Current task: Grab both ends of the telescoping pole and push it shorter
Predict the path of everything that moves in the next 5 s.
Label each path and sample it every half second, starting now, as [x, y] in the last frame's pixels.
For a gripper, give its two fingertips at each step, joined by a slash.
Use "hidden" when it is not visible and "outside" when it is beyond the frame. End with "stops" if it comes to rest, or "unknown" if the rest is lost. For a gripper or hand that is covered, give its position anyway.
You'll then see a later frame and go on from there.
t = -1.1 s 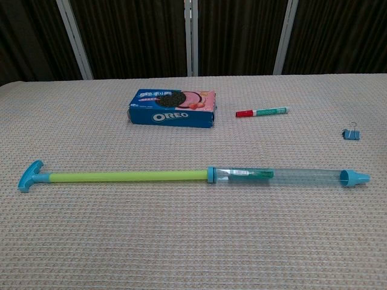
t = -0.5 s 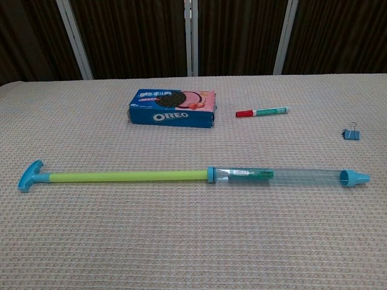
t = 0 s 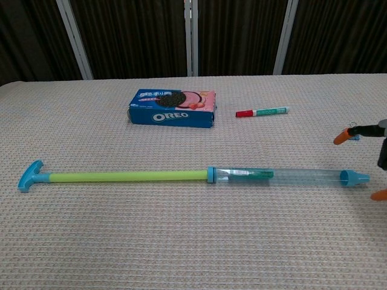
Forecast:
green and blue telescoping pole: [194, 176] [194, 176] [194, 176] [194, 176] [194, 176] [196, 175] [192, 178] [191, 179] [194, 176] [196, 173] [197, 168]
left gripper: outside outside outside outside outside outside [16, 141]/[0, 178] [42, 170]/[31, 187] [51, 176]/[43, 188] [50, 174]/[44, 184] [46, 168]/[43, 177]
right gripper: [334, 143]/[371, 197] [296, 159]/[317, 195] [290, 164]/[304, 190] [298, 167]/[307, 186] [302, 171]/[308, 185] [304, 172]/[309, 184] [302, 175]/[307, 187] [301, 175]/[306, 187] [305, 171]/[310, 183] [307, 168]/[312, 179] [309, 162]/[314, 174]

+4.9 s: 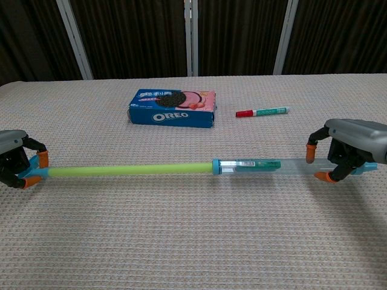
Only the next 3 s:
green and blue telescoping pole: [197, 169] [198, 165] [208, 163] [216, 163] [220, 165] [219, 166] [216, 175]
left gripper: [44, 169]/[41, 178] [53, 162]/[49, 173] [84, 159]/[81, 170] [110, 159]/[107, 170] [124, 161]/[122, 171] [125, 160]/[123, 171] [110, 119]/[95, 154]
right gripper: [310, 163]/[314, 175] [305, 159]/[311, 172] [292, 159]/[297, 171] [281, 159]/[285, 172] [274, 161]/[279, 174] [268, 160]/[277, 176] [279, 123]/[301, 170]

